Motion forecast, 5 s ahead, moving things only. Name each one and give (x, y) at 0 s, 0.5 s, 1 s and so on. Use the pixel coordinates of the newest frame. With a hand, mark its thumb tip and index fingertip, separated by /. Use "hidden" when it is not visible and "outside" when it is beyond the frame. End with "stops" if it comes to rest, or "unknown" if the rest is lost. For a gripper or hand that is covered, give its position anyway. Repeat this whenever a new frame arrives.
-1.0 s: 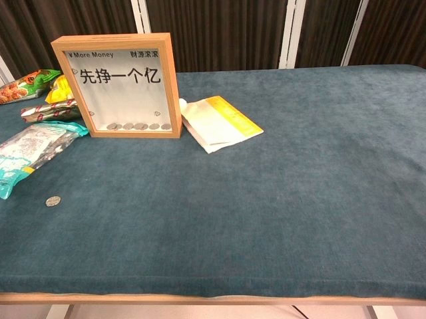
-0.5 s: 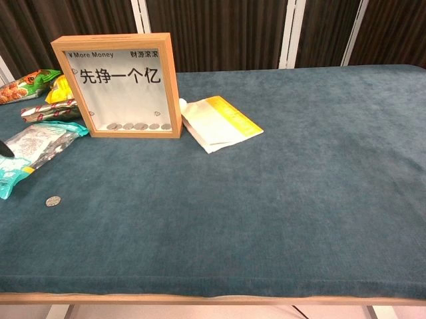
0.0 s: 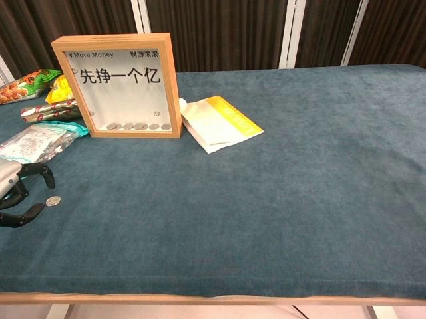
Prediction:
silver coin: (53, 201) (53, 201) (53, 201) (53, 201) (53, 199) (51, 199) (48, 196) (55, 168) (63, 57) hidden (114, 9)
left robot hand: (43, 205)/(53, 187) (48, 207)/(57, 191) (49, 211)/(57, 197) (49, 209)/(57, 199) (49, 207)/(57, 197) (49, 205)/(55, 197) (49, 198)/(50, 194) (56, 170)/(57, 166) (65, 60)/(67, 53) outside (114, 11)/(118, 5)

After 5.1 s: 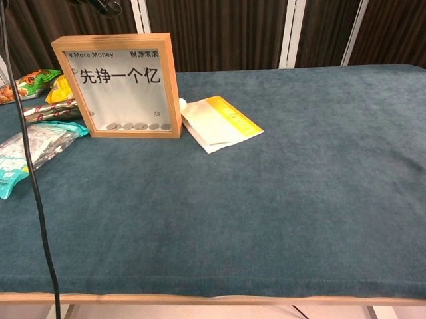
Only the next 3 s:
silver coin: (114, 9) (116, 25) (116, 30) (115, 31) (115, 32) hidden (146, 126)
left robot hand: (114, 11)/(118, 5) (116, 28)/(121, 22) (113, 33)/(121, 26) (112, 34)/(120, 28) (111, 35)/(120, 29) (110, 34)/(122, 33) (106, 18)/(114, 16)

